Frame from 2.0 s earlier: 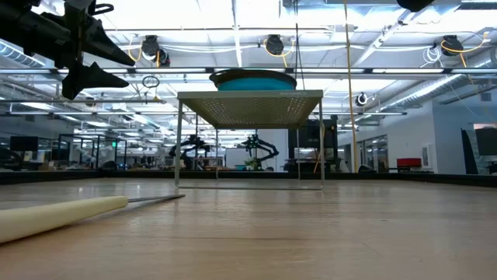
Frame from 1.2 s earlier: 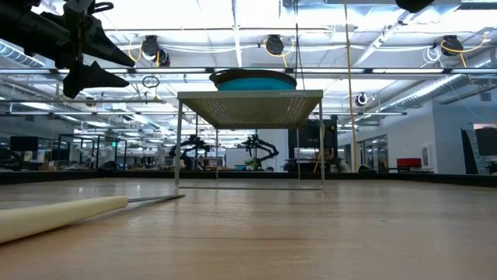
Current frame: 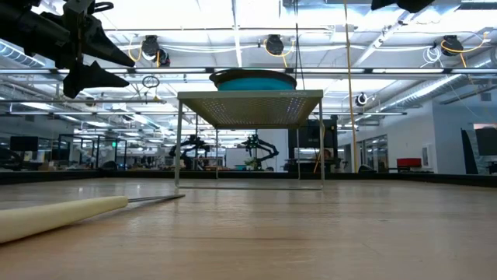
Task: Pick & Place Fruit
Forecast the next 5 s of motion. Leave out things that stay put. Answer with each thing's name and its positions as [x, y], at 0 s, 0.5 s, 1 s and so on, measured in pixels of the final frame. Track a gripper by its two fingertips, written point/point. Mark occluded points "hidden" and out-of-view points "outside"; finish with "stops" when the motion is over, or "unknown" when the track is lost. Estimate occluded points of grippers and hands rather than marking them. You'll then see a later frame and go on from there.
orange toy fruit: hidden hidden hidden [249, 2] [260, 13] [273, 32] [274, 57] hidden hidden hidden hidden
robot's right gripper: outside outside outside outside [261, 4]/[262, 15] [271, 24]/[274, 29] [273, 52]/[275, 54] [270, 67]/[272, 69] stops

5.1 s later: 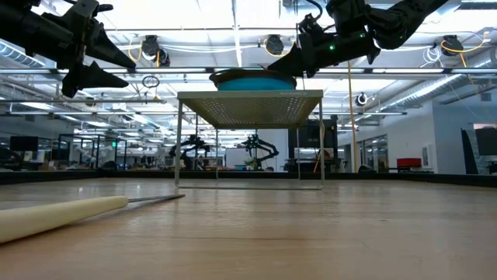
robot's right gripper: [269, 65]/[272, 68] [270, 45]/[273, 50] outside outside outside outside outside outside outside outside outside

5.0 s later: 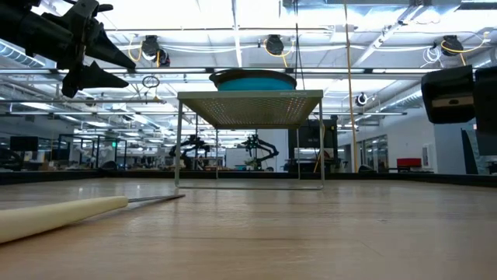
red toy fruit: hidden hidden hidden [449, 51] hidden hidden hidden hidden hidden [294, 5] [294, 28]
robot's right gripper: outside outside outside outside/[475, 83] outside/[327, 4] outside outside outside outside outside [289, 27]/[292, 31]

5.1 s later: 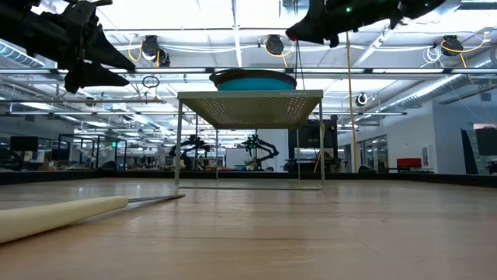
red toy fruit: [294, 33] [277, 50] [275, 58] [274, 62] hidden hidden hidden hidden hidden hidden hidden
robot's right gripper: [288, 30]/[291, 34] [272, 47]/[275, 48] [269, 60]/[271, 61] [271, 66]/[272, 68] [270, 67]/[271, 70] [268, 71]/[270, 74] [266, 58]/[269, 63] [268, 36]/[268, 37] [260, 15]/[260, 15] [263, 0]/[263, 0] [294, 0]/[294, 0]

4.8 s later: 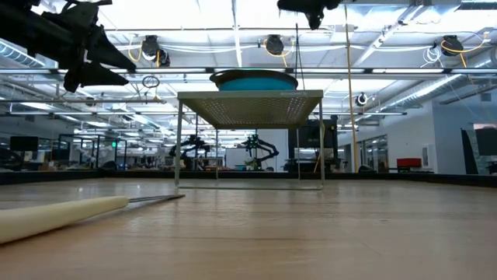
robot's left gripper: [130, 83]/[137, 69] [138, 66]/[143, 47] [164, 59]/[170, 37] [192, 35]/[202, 11] [204, 3]/outside [187, 52]/[223, 11] [122, 108]/[183, 74] [73, 139]/[150, 113] [52, 210]/[131, 196] [23, 235]/[111, 224] [25, 237]/[90, 230]
robot's right gripper: [280, 3]/[280, 3] [326, 1]/[326, 1] outside outside outside outside [411, 20]/[411, 20] [409, 24]/[409, 24] stops

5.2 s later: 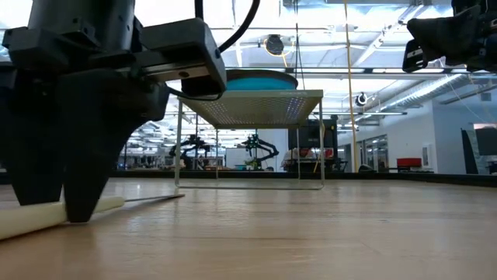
knife with cream handle: [78, 211] [75, 209] [102, 182] [194, 131] hidden [387, 3] [318, 35] [256, 51] [238, 53] [231, 39] [233, 35]
robot's left gripper: [39, 236]/[77, 232] [56, 233]/[71, 232] [98, 200]/[112, 197] [227, 141]/[239, 129] outside outside [341, 64]/[352, 47] [250, 54]/[255, 46] [220, 58]/[223, 53] [218, 50]/[219, 47] [220, 50]/[220, 49]
robot's right gripper: [409, 24]/[409, 24] [409, 24]/[409, 24] [409, 25]/[409, 25] [409, 25]/[409, 25] [409, 25]/[409, 25] [409, 24]/[409, 24] [409, 24]/[409, 24] [408, 26]/[408, 26] [406, 30]/[406, 30] [396, 36]/[396, 36] [394, 38]/[394, 38]

